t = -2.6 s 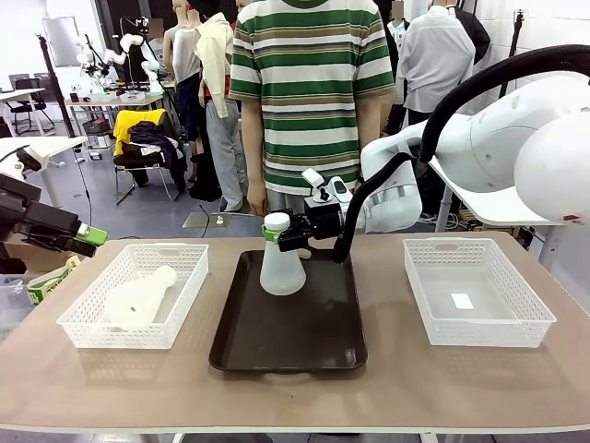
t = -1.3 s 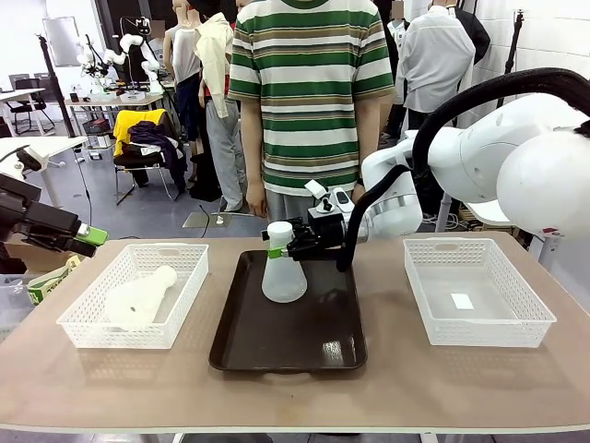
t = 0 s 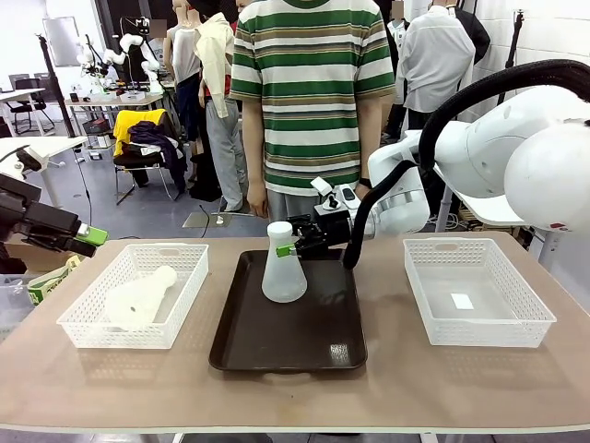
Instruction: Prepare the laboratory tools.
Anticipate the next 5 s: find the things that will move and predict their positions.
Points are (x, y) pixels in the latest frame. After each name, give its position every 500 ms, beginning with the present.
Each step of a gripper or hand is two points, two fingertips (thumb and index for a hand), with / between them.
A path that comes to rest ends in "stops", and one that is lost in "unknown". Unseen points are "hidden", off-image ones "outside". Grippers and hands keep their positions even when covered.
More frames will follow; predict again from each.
hand on the left: (265, 215)/(258, 218) (265, 215)/(259, 218) (265, 215)/(259, 218) (265, 215)/(259, 218) (265, 215)/(259, 218) (238, 200)/(227, 203) (203, 181)/(188, 185) (175, 193)/(156, 205) (177, 200)/(159, 214) (178, 200)/(160, 215) (183, 197)/(164, 212)
hand on the right: (356, 212)/(360, 217) (357, 212)/(361, 217) (356, 212)/(360, 217) (355, 213)/(359, 218) (354, 213)/(358, 218) (353, 212)/(356, 217) (352, 212)/(354, 216) (347, 209)/(348, 213) (337, 209)/(339, 214) (341, 210)/(343, 216) (352, 215)/(355, 220)
robot's right gripper: (271, 233)/(277, 250) (271, 233)/(277, 250) (320, 228)/(325, 245) (369, 204)/(370, 224) (389, 210)/(388, 231) stops

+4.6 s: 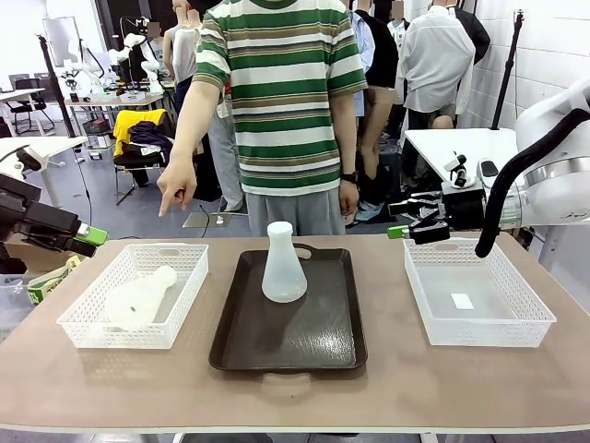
hand on the left: (179, 200)/(160, 215) (184, 196)/(165, 212) (186, 194)/(167, 208) (210, 205)/(196, 214) (234, 217)/(226, 221) (258, 217)/(252, 220) stops
hand on the right: (342, 210)/(344, 216) (355, 216)/(358, 220) (371, 217)/(375, 221) (362, 218)/(366, 222) (353, 219)/(357, 223) (351, 219)/(355, 223) (350, 220)/(354, 224) (349, 220)/(353, 225) (349, 221)/(353, 225) (350, 221)/(353, 225) (347, 215)/(351, 221)
robot's left gripper: (102, 240)/(92, 252) (114, 235)/(98, 243) (167, 233)/(134, 230) (167, 251)/(133, 247) (172, 269)/(140, 266) (174, 279)/(143, 274) (176, 284)/(146, 279) (173, 286)/(153, 283) stops

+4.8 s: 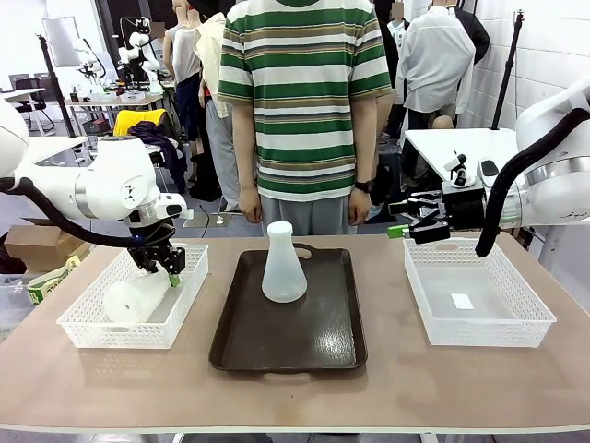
large translucent conical flask: (136, 297) (136, 297) (136, 297) (136, 297) (136, 297) (136, 297) (135, 294) (144, 273) (155, 249) (156, 244) (178, 253)
hand on the left: (259, 220)/(253, 222) (259, 220)/(252, 223) (258, 220)/(252, 223) (254, 221)/(247, 224) (242, 222)/(235, 224) (238, 222)/(232, 225) (248, 221)/(242, 224) (259, 221)/(252, 224) (262, 221)/(256, 224) stops
hand on the right: (350, 221)/(354, 225) (343, 206)/(347, 214) (335, 191)/(340, 202) (321, 188)/(329, 204) (319, 205)/(330, 227) (317, 205)/(326, 227) (319, 202)/(327, 224) (323, 200)/(330, 223) stops
robot's left gripper: (173, 286)/(156, 283) (173, 286)/(156, 283) (173, 286)/(156, 283) (173, 286)/(156, 283) (173, 286)/(156, 283) (173, 286)/(156, 283) (173, 284)/(156, 281) (169, 252)/(152, 249) (194, 210)/(188, 206) (169, 213)/(174, 206) (190, 223)/(199, 214)

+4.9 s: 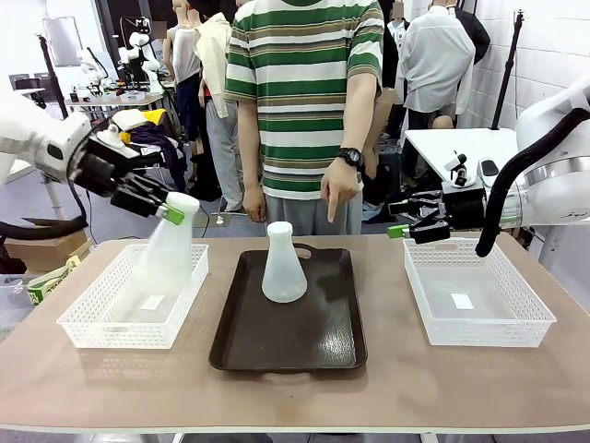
large translucent conical flask: (168, 246) (218, 281) (243, 269) (262, 283) (271, 293) (273, 296) (272, 298) stops
hand on the right: (325, 199)/(331, 221) (327, 201)/(333, 224) (327, 201)/(333, 223) (327, 202)/(333, 211) (344, 209)/(349, 212) (356, 215)/(360, 219) (356, 216)/(360, 221) stops
robot's left gripper: (181, 217)/(187, 210) (219, 255)/(235, 242) (242, 245)/(254, 230) (261, 262)/(271, 246) (274, 273)/(282, 257) (276, 276)/(284, 261) (271, 278)/(282, 255) (263, 285)/(279, 258) stops

